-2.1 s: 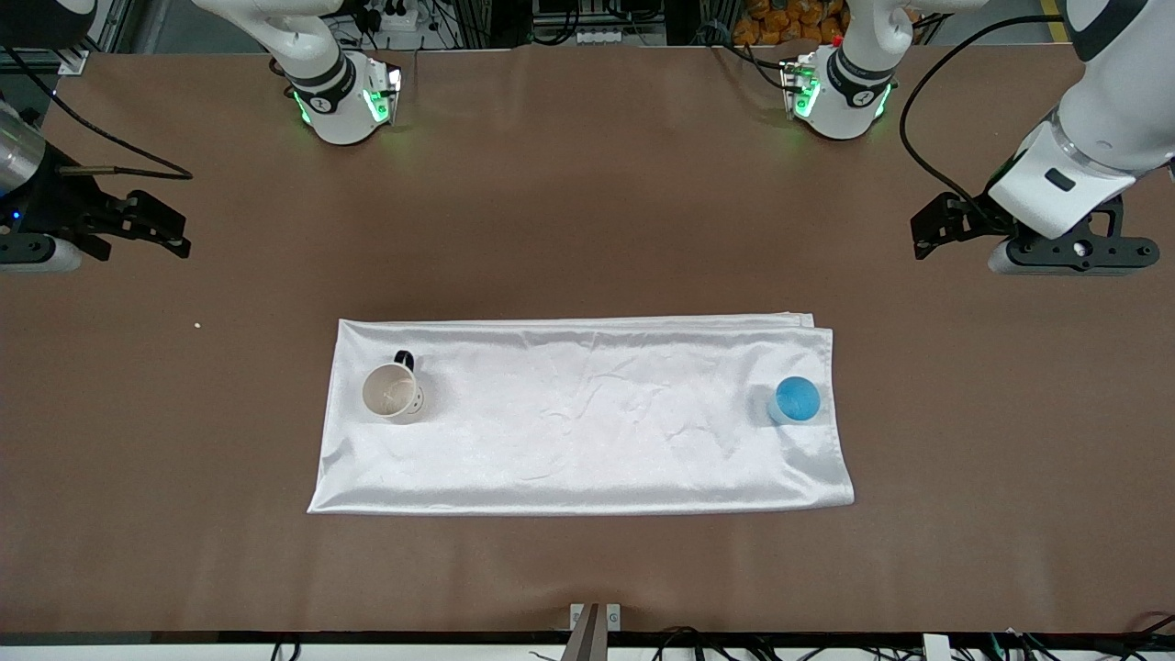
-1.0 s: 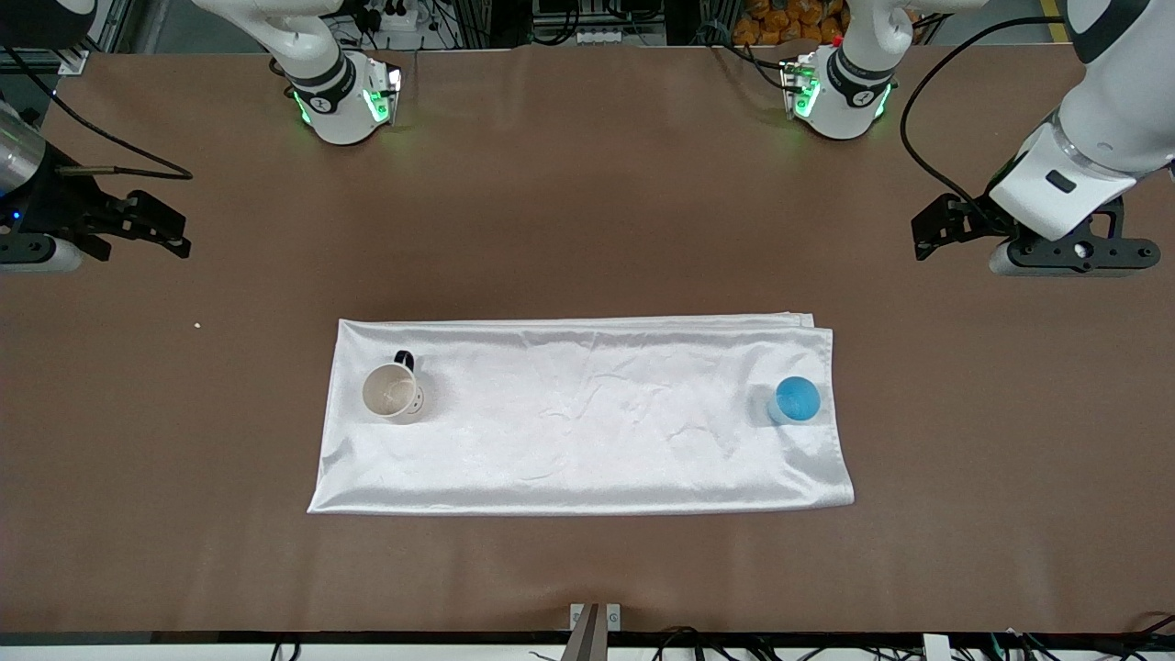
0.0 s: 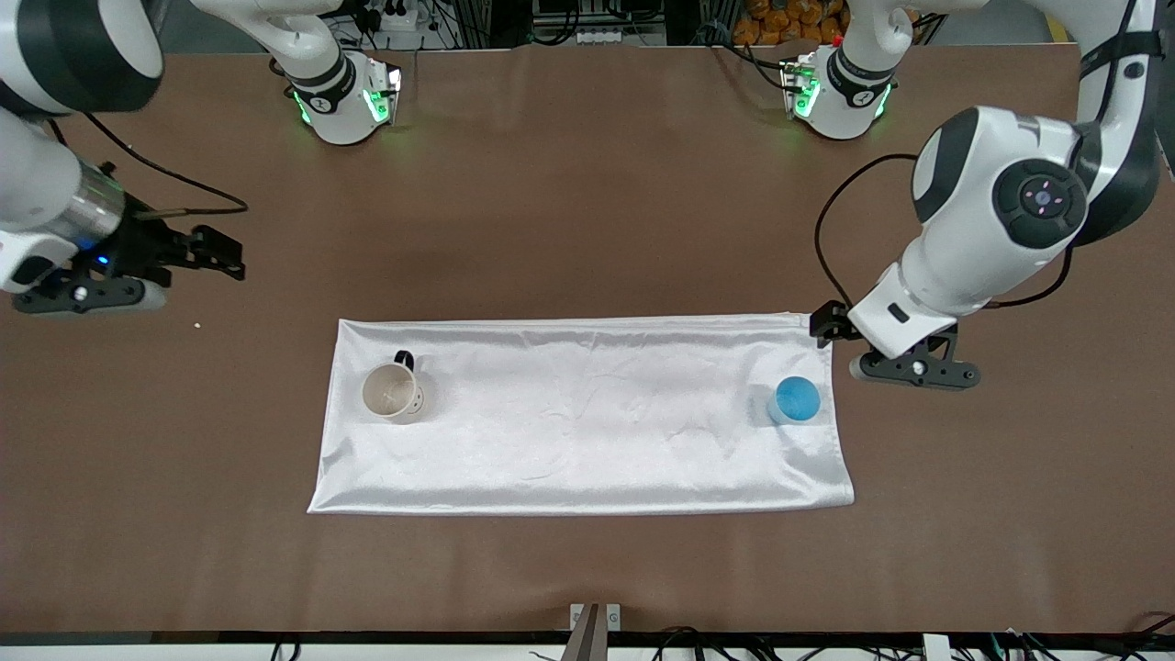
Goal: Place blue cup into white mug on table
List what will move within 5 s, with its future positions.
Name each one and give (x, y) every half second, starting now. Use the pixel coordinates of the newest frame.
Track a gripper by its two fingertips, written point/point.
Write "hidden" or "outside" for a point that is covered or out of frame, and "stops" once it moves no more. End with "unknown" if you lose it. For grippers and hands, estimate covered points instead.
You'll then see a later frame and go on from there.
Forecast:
white mug with black handle: (393, 389) (393, 389) (393, 389) (393, 389) (393, 389) (394, 396) (394, 407) (398, 416) (430, 398) (503, 340) (574, 264)
robot's left gripper: (821, 343)/(885, 351) (791, 376)/(851, 384) (771, 399)/(827, 406) (756, 403)/(808, 412) (748, 401)/(799, 409) (749, 399)/(789, 406) (766, 403)/(771, 404) (768, 404)/(771, 405) (769, 407)/(771, 407) (788, 386)/(791, 386) (838, 312)/(841, 313)
robot's right gripper: (173, 280)/(240, 273) (237, 311)/(296, 304) (288, 319)/(343, 314) (341, 331)/(390, 328) (363, 351)/(410, 348) (371, 378)/(418, 376) (383, 389)/(418, 387) (401, 392)/(405, 392) (431, 381)/(435, 381) (509, 315)/(513, 315) (586, 237)/(590, 237)

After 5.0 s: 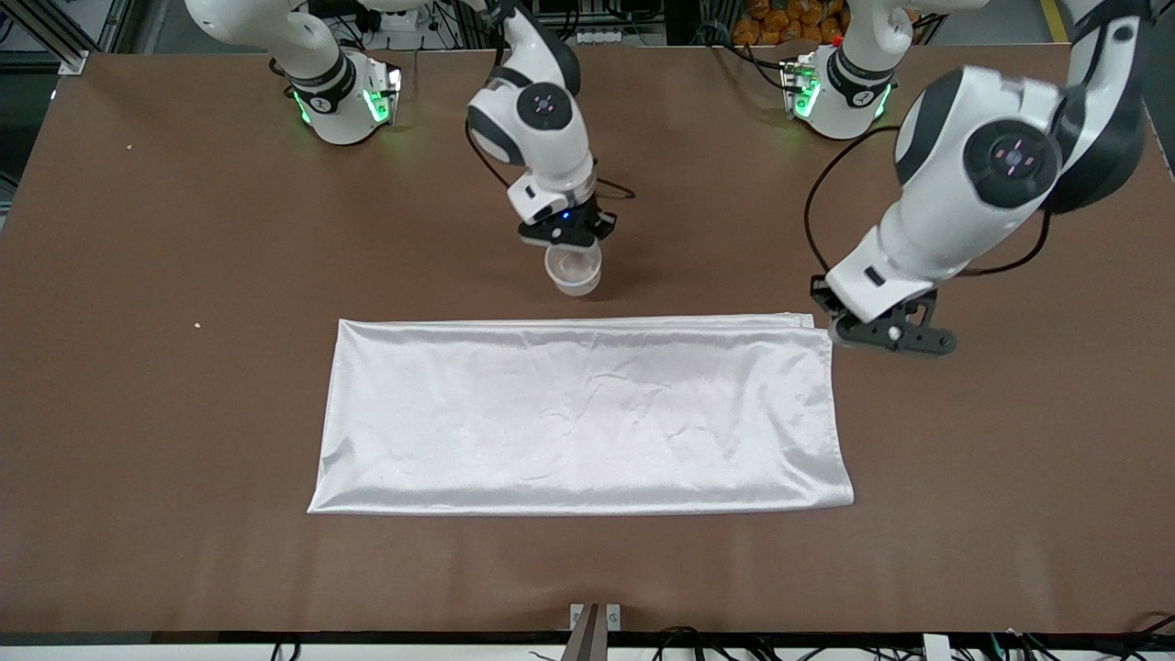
white mug with black handle: (573, 266) (593, 231) stops
blue cup: hidden (918, 255) (898, 248) (886, 243) (860, 233) (804, 207) (719, 174) (659, 173) (620, 189) (598, 198) (601, 200)
robot's left gripper: (834, 318)/(838, 318) (885, 248)/(889, 248) (865, 241)/(869, 241) (850, 236)/(854, 236) (829, 227)/(833, 228) (773, 202)/(776, 203) (702, 172)/(705, 173) (608, 170)/(611, 170) (572, 189)/(575, 190) (577, 194)/(579, 195) (582, 195)/(585, 195)
robot's right gripper: (583, 241)/(587, 242) (604, 212)/(608, 212) (604, 210)/(614, 213) (593, 195)/(633, 208) (595, 181)/(638, 195) (540, 216)/(589, 232) (397, 321)/(451, 330) (302, 353)/(359, 355) (235, 367)/(293, 364) (212, 342)/(275, 340) (176, 323)/(245, 321)

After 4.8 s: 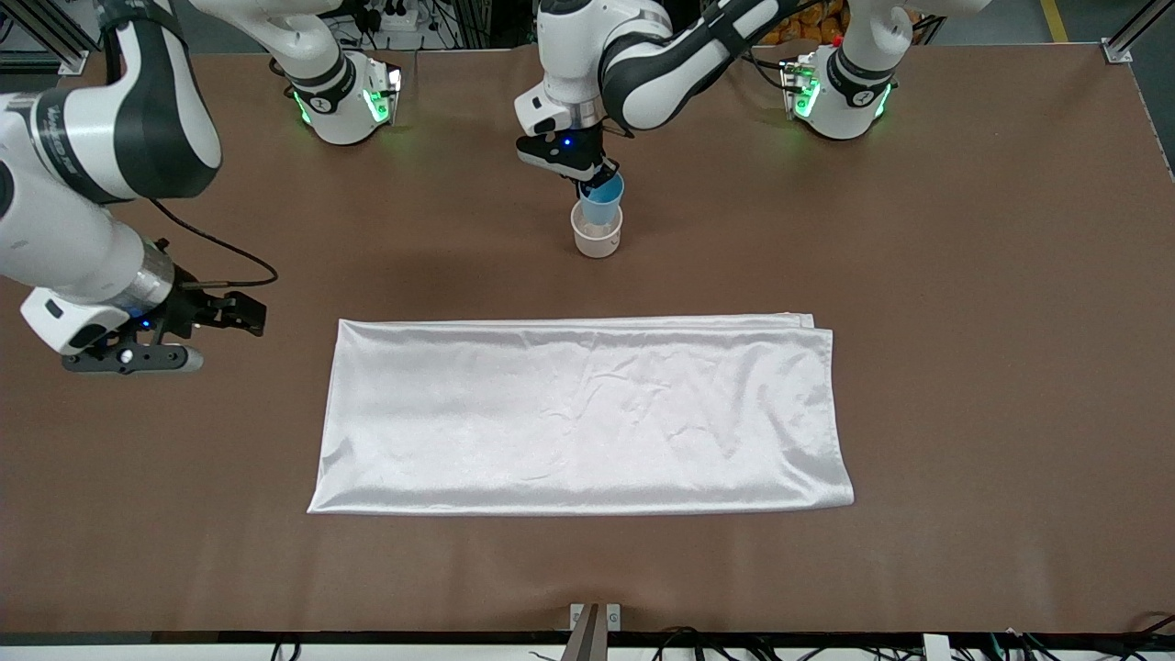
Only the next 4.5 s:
blue cup: (600, 198) (602, 204) (591, 222) stops
robot's left gripper: (580, 193)/(583, 193) (583, 196)/(585, 196) (570, 193)/(595, 202) (560, 193)/(608, 205) (619, 177)/(678, 184) (786, 196)/(857, 201) (912, 229)/(985, 231) (946, 253)/(1022, 252) (946, 263)/(1022, 262) (942, 262)/(1017, 261)
robot's right gripper: (191, 331)/(258, 329) (161, 301)/(232, 299) (167, 262)/(237, 261) (125, 264)/(200, 261) (123, 260)/(195, 254) (118, 272)/(191, 267) (129, 283)/(199, 277) (123, 282)/(195, 278) stops

